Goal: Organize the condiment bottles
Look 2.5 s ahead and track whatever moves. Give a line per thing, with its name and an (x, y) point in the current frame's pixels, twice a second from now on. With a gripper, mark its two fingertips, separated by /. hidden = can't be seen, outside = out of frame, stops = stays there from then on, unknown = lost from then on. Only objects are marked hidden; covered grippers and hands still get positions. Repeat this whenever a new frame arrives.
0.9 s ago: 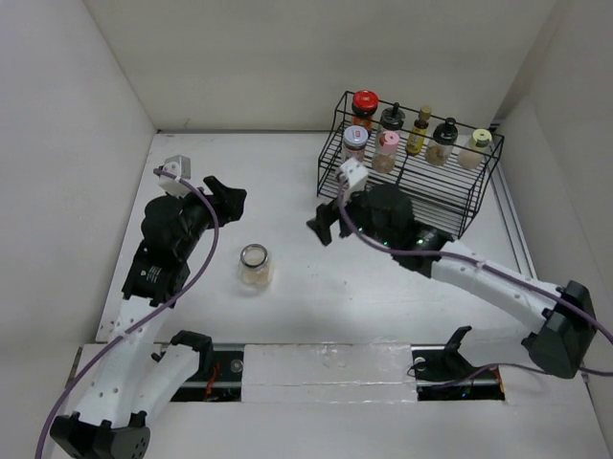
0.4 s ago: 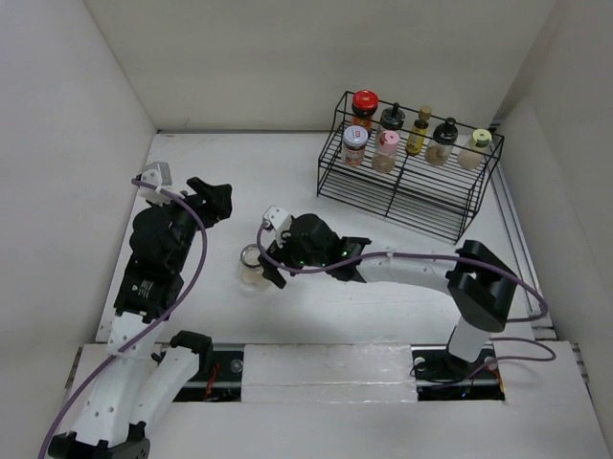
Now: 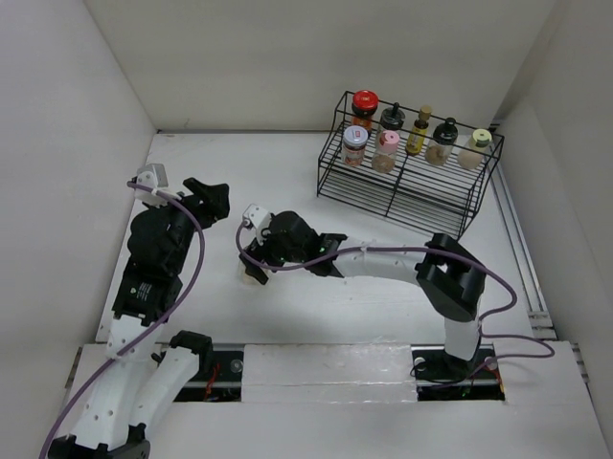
clear glass jar with silver lid: (255, 266) (252, 262) (297, 208) (350, 194) (403, 181) (428, 172)
robot's left gripper: (197, 193)/(225, 184) (198, 193)/(226, 184) (206, 194)/(236, 186) (217, 193)/(249, 187) stops
robot's right gripper: (246, 272)/(263, 247) (243, 265)/(258, 245) (291, 207)/(313, 190) (422, 148)/(452, 150) (425, 156)/(452, 159) (418, 155)/(451, 159)

